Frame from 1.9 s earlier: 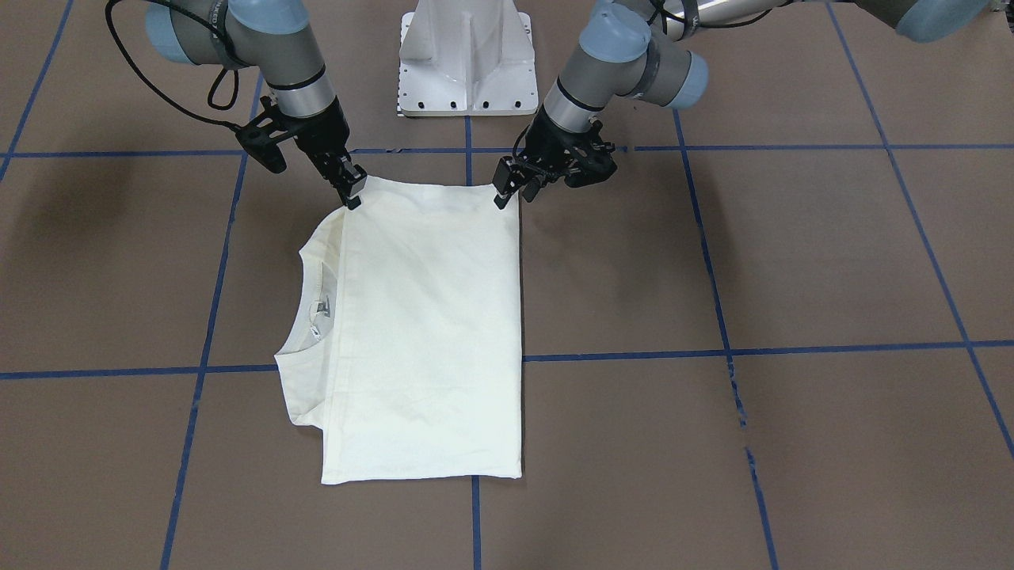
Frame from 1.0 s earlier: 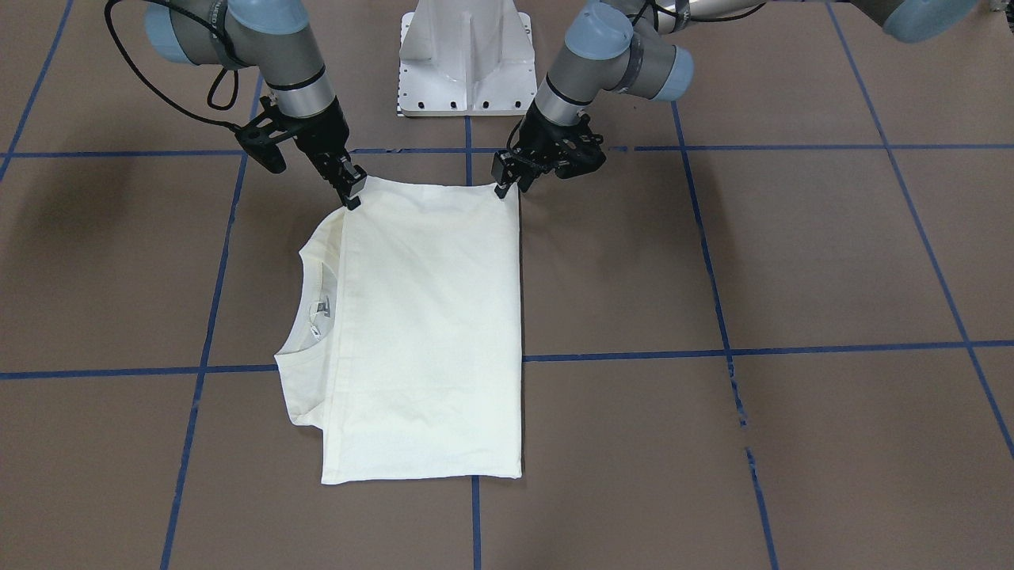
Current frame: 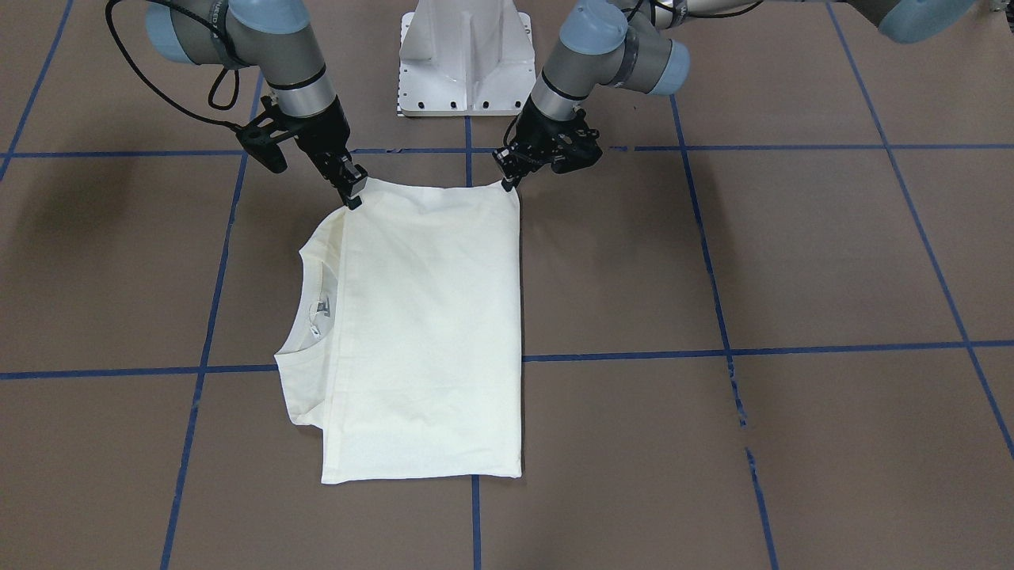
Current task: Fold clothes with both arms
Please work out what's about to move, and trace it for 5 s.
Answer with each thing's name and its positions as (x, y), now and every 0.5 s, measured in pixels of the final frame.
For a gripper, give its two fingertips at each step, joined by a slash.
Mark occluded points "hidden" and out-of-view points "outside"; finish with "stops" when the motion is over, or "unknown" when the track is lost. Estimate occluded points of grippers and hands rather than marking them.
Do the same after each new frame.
white T-shirt: (415, 331) (427, 290) (436, 277) (442, 277) (444, 307) (445, 334) (447, 338) (448, 342) stops
robot's left gripper: (507, 189)/(505, 189) (499, 135)/(497, 135) (490, 97)/(488, 97) (525, 192)/(523, 192) (534, 292)/(532, 293) (564, 404)/(553, 407) (587, 385)/(556, 388) (573, 356)/(552, 357) (576, 351)/(555, 353) (590, 337)/(570, 339) (597, 310)/(577, 310)
robot's right gripper: (356, 208)/(353, 206) (365, 191)/(362, 189) (361, 154)/(358, 152) (364, 225)/(361, 223) (375, 293)/(371, 289) (362, 376)/(347, 367) (355, 402)/(303, 372) (390, 375)/(341, 351) (415, 367)/(364, 344) (419, 368)/(371, 342) (393, 382)/(362, 360)

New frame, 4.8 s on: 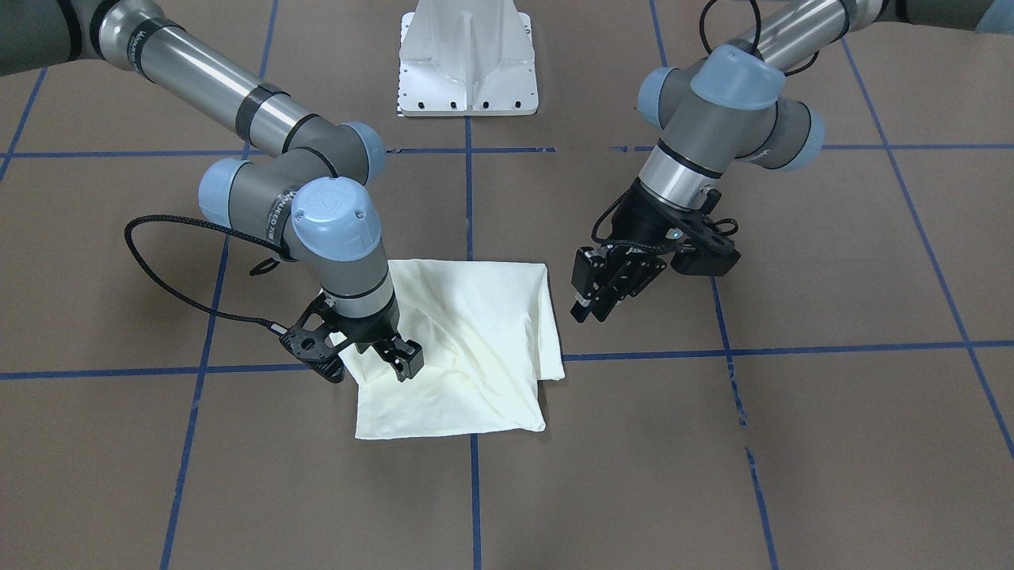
white T-shirt: (450, 345) (446, 348) (443, 351) (438, 354) (431, 359) (423, 363) stops
robot's left gripper: (595, 319)/(575, 320) (596, 305)/(576, 305) (595, 304)/(576, 304) (595, 303)/(574, 303) (592, 304)/(572, 305) (570, 316)/(552, 317) (556, 327)/(556, 327) (552, 329)/(552, 329) (551, 329)/(551, 329) (551, 330)/(551, 330) (542, 331)/(542, 331)
robot's right gripper: (406, 377)/(365, 350) (378, 382)/(366, 373) (363, 387)/(362, 386) (331, 407)/(330, 407) (318, 415)/(315, 413) (325, 423)/(310, 413) (317, 423)/(315, 421) (342, 432)/(303, 400) (352, 424)/(314, 393) (356, 404)/(337, 389) (344, 397)/(343, 396)

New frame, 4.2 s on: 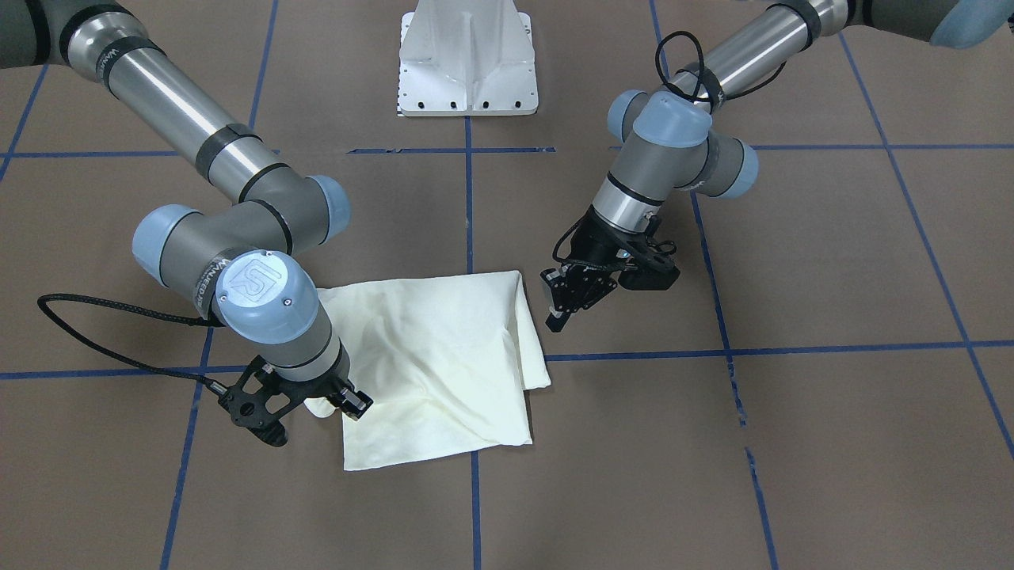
robot's left gripper: (551, 329)/(551, 329) (550, 329)/(550, 329) (528, 331)/(527, 331) (521, 332)/(521, 332) (497, 316)/(497, 316) (478, 270)/(478, 270) (453, 225)/(453, 225) (458, 240)/(458, 239) (472, 275)/(472, 275) (478, 292)/(477, 292) (490, 296)/(490, 296)
robot's right gripper: (354, 412)/(330, 393) (346, 397)/(343, 395) (345, 398)/(344, 397) (346, 399)/(345, 398) (348, 400)/(346, 399) (348, 400)/(347, 399) (349, 400)/(347, 399) (353, 400)/(352, 399) (346, 411)/(317, 391) (330, 415)/(280, 382) (319, 419)/(270, 385)

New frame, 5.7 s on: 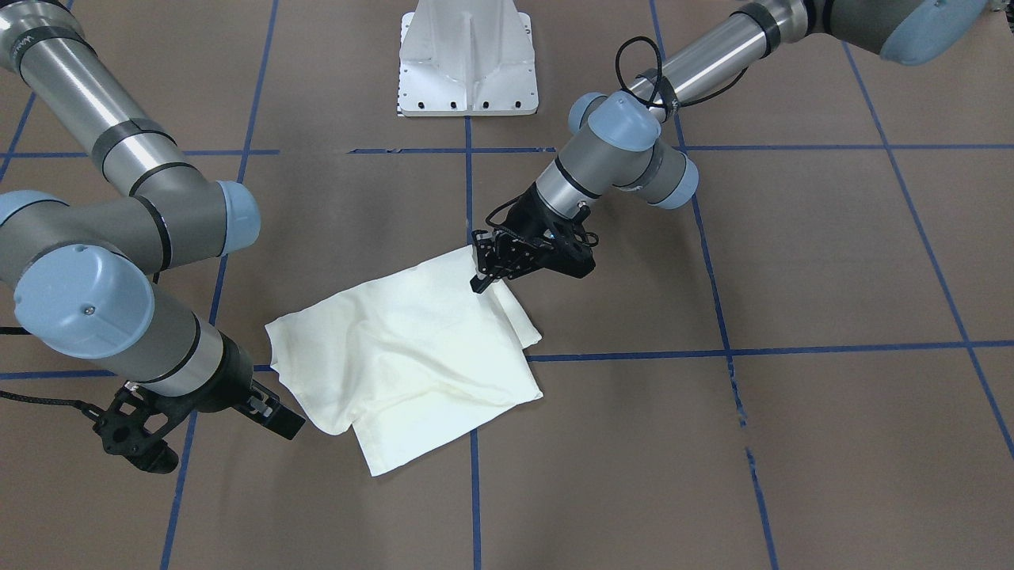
robot's left gripper: (473, 289)/(473, 289) (474, 315)/(473, 315) (502, 306)/(502, 306) (515, 278)/(515, 278) (577, 254)/(576, 254) (753, 264)/(753, 264) (958, 301)/(955, 300) outside outside outside outside
robot's right gripper: (297, 426)/(248, 391) (293, 426)/(243, 392) (292, 425)/(242, 391) (283, 412)/(234, 379) (188, 383)/(136, 359) (10, 344)/outside outside outside outside outside outside

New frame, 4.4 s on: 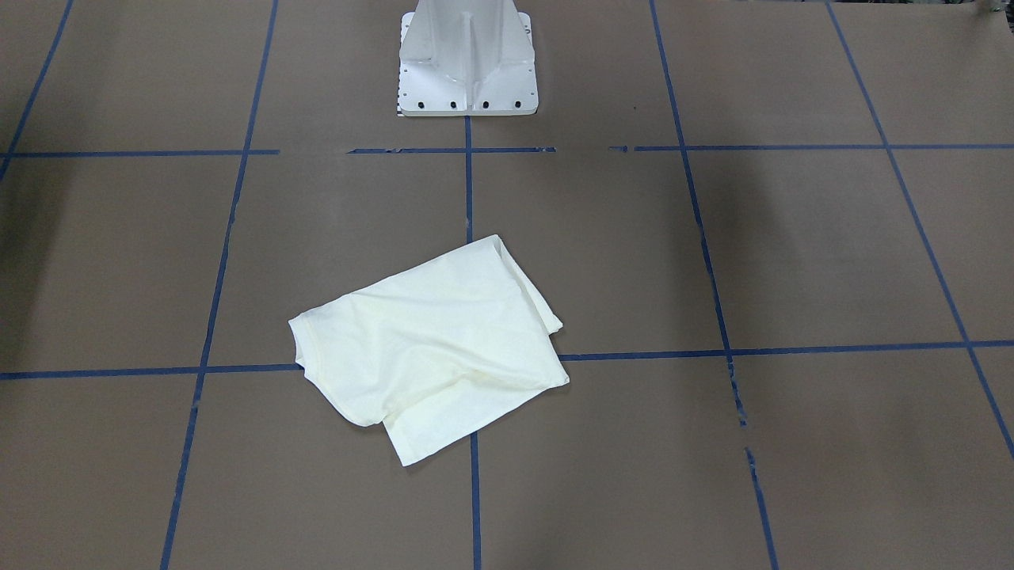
robot's left gripper: outside outside outside outside outside outside outside outside outside stops

